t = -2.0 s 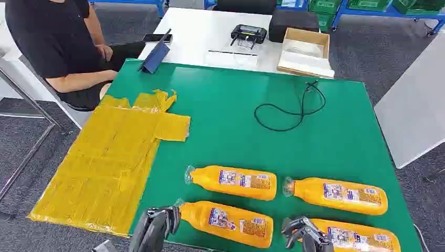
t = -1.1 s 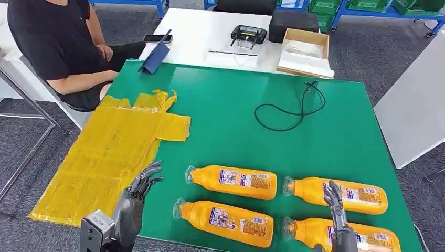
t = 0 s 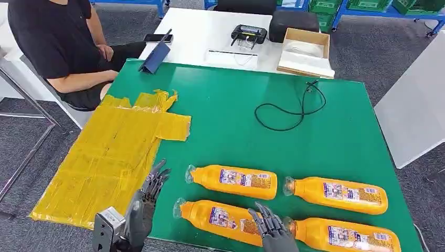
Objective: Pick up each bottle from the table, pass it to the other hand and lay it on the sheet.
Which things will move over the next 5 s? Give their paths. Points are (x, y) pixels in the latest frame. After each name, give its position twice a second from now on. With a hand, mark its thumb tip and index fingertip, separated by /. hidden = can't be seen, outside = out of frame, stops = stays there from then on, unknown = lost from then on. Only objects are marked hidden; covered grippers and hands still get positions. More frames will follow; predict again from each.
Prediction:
orange detergent bottle: (227, 222) (227, 222) (227, 221) (226, 219) (225, 216) (219, 212) (211, 207) (202, 202) (199, 206) (200, 215) (169, 193)
left robot hand: (138, 202)/(166, 159) (139, 207)/(168, 166) (142, 206)/(170, 165) (146, 205)/(174, 163) (155, 205)/(181, 159) (165, 207)/(183, 158) (176, 210)/(181, 158) (187, 213)/(179, 159) (196, 221)/(186, 168) (203, 232)/(199, 183) (177, 211)/(175, 169)
right robot hand: (235, 251)/(249, 210) (236, 251)/(252, 205) (245, 246)/(257, 199) (248, 241)/(253, 197) (246, 237)/(245, 198) (239, 237)/(238, 197) (230, 239)/(233, 195) (221, 241)/(227, 194) (217, 245)/(224, 196) (216, 249)/(223, 202) (225, 244)/(235, 194)

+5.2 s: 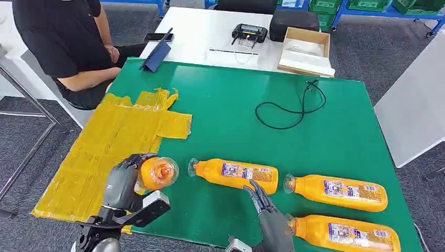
orange detergent bottle: (149, 176) (146, 171) (143, 166) (141, 164) (128, 160) (71, 136) (99, 74) (165, 41) (187, 43) stops
orange detergent bottle: (236, 175) (237, 174) (237, 173) (239, 170) (239, 164) (215, 171) (192, 181) (189, 186) (150, 176) (132, 185) (138, 186)
left robot hand: (157, 194)/(156, 155) (162, 189)/(164, 152) (167, 185)/(172, 148) (168, 181)/(180, 144) (161, 182)/(182, 144) (171, 194)/(178, 150) (189, 197)/(191, 149) (197, 201)/(195, 158) (160, 197)/(165, 162) (145, 208)/(162, 175) (157, 204)/(172, 169)
right robot hand: (232, 239)/(244, 187) (234, 220)/(242, 176) (237, 200)/(239, 165) (238, 188)/(239, 157) (237, 187)/(243, 155) (220, 200)/(227, 162) (200, 210)/(202, 167) (195, 215)/(190, 165) (223, 234)/(228, 181) (264, 249)/(274, 208) (312, 251)/(321, 219)
human hand on the left: (121, 68)/(126, 74) (118, 76)/(122, 82) (115, 85)/(118, 90) (126, 112)/(123, 121) (137, 147)/(125, 161) (78, 125)/(67, 142) (100, 70)/(101, 84) (163, 39)/(171, 46) (155, 21)/(163, 26) (132, 55)/(139, 60) (131, 60)/(137, 66)

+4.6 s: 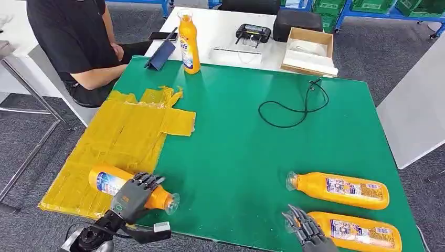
orange detergent bottle: (131, 188) (140, 185) (135, 181) (131, 177) (134, 158) (148, 117) (162, 75) (172, 51) (175, 53) stops
orange detergent bottle: (345, 231) (345, 231) (345, 230) (345, 228) (328, 224) (286, 215) (243, 206) (214, 202) (206, 205) (202, 207) (192, 200)
left robot hand: (145, 211)/(164, 179) (161, 203)/(174, 167) (158, 199)/(174, 165) (156, 196)/(174, 164) (160, 197)/(179, 163) (174, 205)/(189, 162) (188, 212)/(200, 161) (199, 218)/(205, 164) (207, 219)/(204, 173) (211, 219)/(204, 178) (206, 211)/(199, 177)
right robot hand: (273, 251)/(282, 213) (322, 251)/(330, 221) (326, 249)/(337, 217) (331, 246)/(344, 213) (319, 242)/(332, 208) (284, 238)/(293, 200) (248, 233)/(254, 191) (223, 231)/(227, 188) (214, 232)/(219, 191) (210, 234)/(215, 188) (219, 238)/(230, 186)
human hand on the left: (129, 65)/(135, 70) (131, 59)/(137, 65) (136, 99)/(136, 108) (142, 139)/(136, 151) (147, 148)/(141, 160) (154, 107)/(154, 117) (161, 67)/(168, 74) (158, 46)/(167, 52) (138, 54)/(144, 61) (125, 62)/(131, 68) (124, 66)/(129, 71)

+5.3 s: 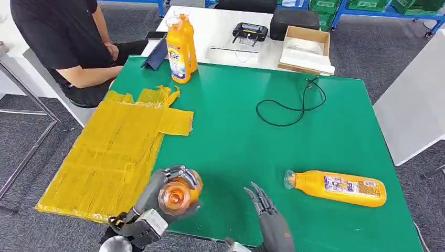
orange detergent bottle: (181, 192) (147, 176) (145, 169) (150, 158) (148, 159) (132, 152) (83, 119) (85, 74) (148, 58) (167, 59) (167, 59)
orange detergent bottle: (337, 188) (337, 188) (337, 187) (337, 187) (337, 187) (337, 186) (336, 183) (324, 177) (278, 171) (233, 180) (203, 190)
left robot hand: (200, 203)/(193, 175) (169, 205)/(184, 179) (167, 196)/(181, 172) (169, 189)/(186, 157) (184, 189)/(187, 150) (176, 178)/(184, 144) (166, 170)/(183, 136) (164, 167)/(185, 134) (166, 180)/(189, 145) (189, 194)/(201, 150) (208, 213)/(214, 159)
right robot hand: (227, 239)/(245, 188) (274, 235)/(286, 184) (306, 218)/(316, 178) (328, 224)/(337, 182) (346, 218)/(361, 181) (351, 210)/(362, 175) (350, 201)/(359, 171) (337, 199)/(348, 171) (286, 203)/(298, 173) (243, 214)/(251, 179) (217, 225)/(222, 186)
human hand on the left: (124, 66)/(129, 72) (124, 66)/(129, 72) (124, 66)/(129, 72) (122, 44)/(125, 49) (156, 126)/(155, 142) (155, 147)/(146, 160) (99, 110)/(93, 121) (78, 57)/(84, 72) (142, 41)/(150, 54) (146, 41)/(152, 50) (118, 40)/(124, 46)

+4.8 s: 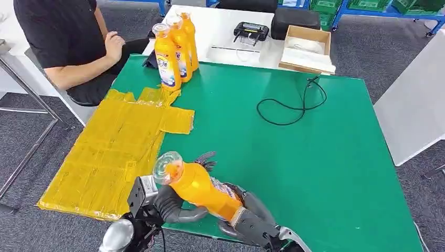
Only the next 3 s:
orange detergent bottle: (204, 189) (201, 192) (202, 189) (152, 152) (143, 158) (156, 146) (170, 134)
left robot hand: (207, 210)/(214, 153) (211, 217)/(213, 167) (218, 219)/(209, 175) (161, 168)/(162, 136) (148, 175)/(159, 146) (153, 186)/(166, 141) (159, 198)/(174, 137)
right robot hand: (220, 224)/(223, 184) (212, 227)/(220, 190) (211, 231)/(222, 192) (227, 247)/(236, 186) (229, 251)/(234, 184) (236, 244)/(247, 178) (242, 237)/(260, 172)
human hand on the left: (115, 32)/(122, 38) (121, 52)/(128, 57) (125, 63)/(131, 69) (124, 64)/(130, 70) (124, 64)/(130, 70) (147, 77)/(152, 86) (169, 91)/(174, 103)

